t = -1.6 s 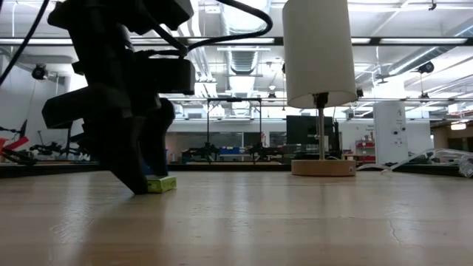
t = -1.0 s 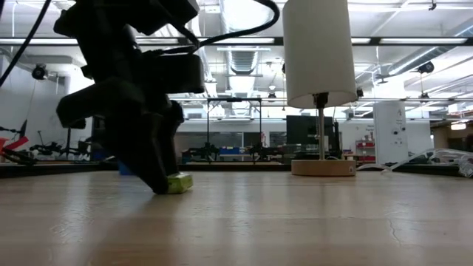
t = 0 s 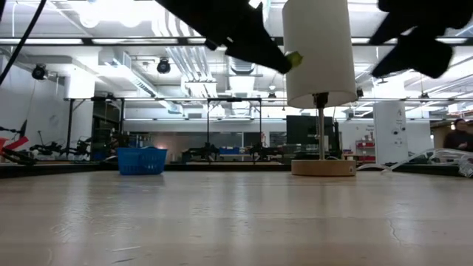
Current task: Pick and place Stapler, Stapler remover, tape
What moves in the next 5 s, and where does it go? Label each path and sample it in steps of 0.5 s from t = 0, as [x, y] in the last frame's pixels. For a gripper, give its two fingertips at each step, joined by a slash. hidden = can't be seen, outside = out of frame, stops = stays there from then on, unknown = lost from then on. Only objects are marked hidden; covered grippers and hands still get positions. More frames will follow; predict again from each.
small yellow-green box: [291, 61] [292, 59] [293, 58] [307, 56] [355, 52] hidden hidden hidden hidden hidden hidden
robot's left gripper: [273, 64]/[282, 66] [274, 56]/[284, 60] [273, 55]/[283, 60] [275, 52]/[285, 55] [253, 56]/[261, 58] [224, 88]/[230, 91] [208, 97]/[209, 97] [164, 55]/[164, 54] [123, 40]/[123, 40] [120, 62]/[119, 62] [119, 71]/[119, 71]
robot's right gripper: [375, 46]/[379, 73] [316, 34]/[321, 60] [285, 53]/[292, 76] [287, 56]/[288, 60] [367, 53]/[367, 59] outside outside outside [423, 25]/[423, 25] outside [437, 22]/[437, 22]

